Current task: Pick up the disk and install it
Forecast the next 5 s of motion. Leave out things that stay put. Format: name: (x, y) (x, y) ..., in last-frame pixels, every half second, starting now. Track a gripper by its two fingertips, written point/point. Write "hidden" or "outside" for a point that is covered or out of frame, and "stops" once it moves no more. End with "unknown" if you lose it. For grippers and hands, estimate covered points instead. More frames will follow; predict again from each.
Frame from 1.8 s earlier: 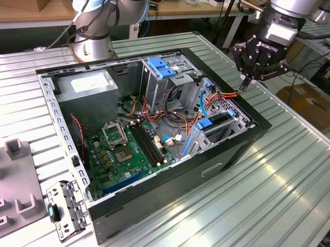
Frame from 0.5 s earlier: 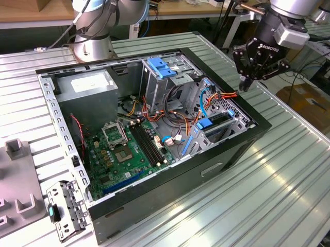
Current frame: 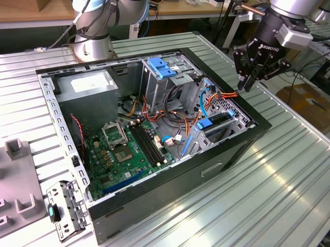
gripper: (240, 86)/(247, 88) (241, 86)/(247, 88) (239, 86)/(248, 88) (235, 88)/(247, 90) (235, 90)/(246, 92) (232, 91)/(243, 93) (238, 88)/(241, 89) (238, 88)/(240, 89) (236, 89)/(238, 90) stops

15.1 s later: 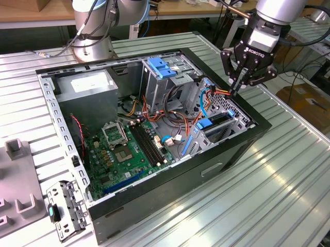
black SATA power connector: (230, 95) (230, 95) (230, 95) (230, 95) (230, 95) (229, 95) (228, 95) (228, 96) (227, 96) (226, 96) (224, 97)
gripper: (232, 91)/(234, 92) (232, 91)/(234, 92) (232, 91)/(234, 92) (232, 91)/(234, 92) (232, 91)/(234, 92) (231, 91)/(234, 92) (231, 91)/(233, 92) (228, 92)/(231, 93) (228, 92)/(230, 94) stops

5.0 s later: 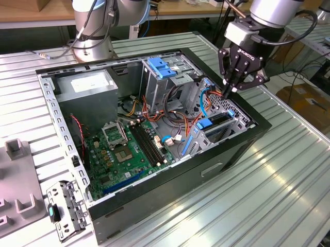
black SATA power connector: (224, 97) (222, 98) (221, 99) (221, 99) (219, 100) (218, 104) (220, 106) (221, 107) stops
gripper: (226, 93)/(228, 95) (225, 94)/(227, 96) (224, 94)/(226, 96) (224, 95)/(226, 97) (222, 97)/(224, 98) (222, 99)/(223, 101) (224, 103)/(226, 105) (224, 104)/(226, 106) (224, 104)/(226, 106) (224, 106)/(226, 108) (224, 107)/(226, 109)

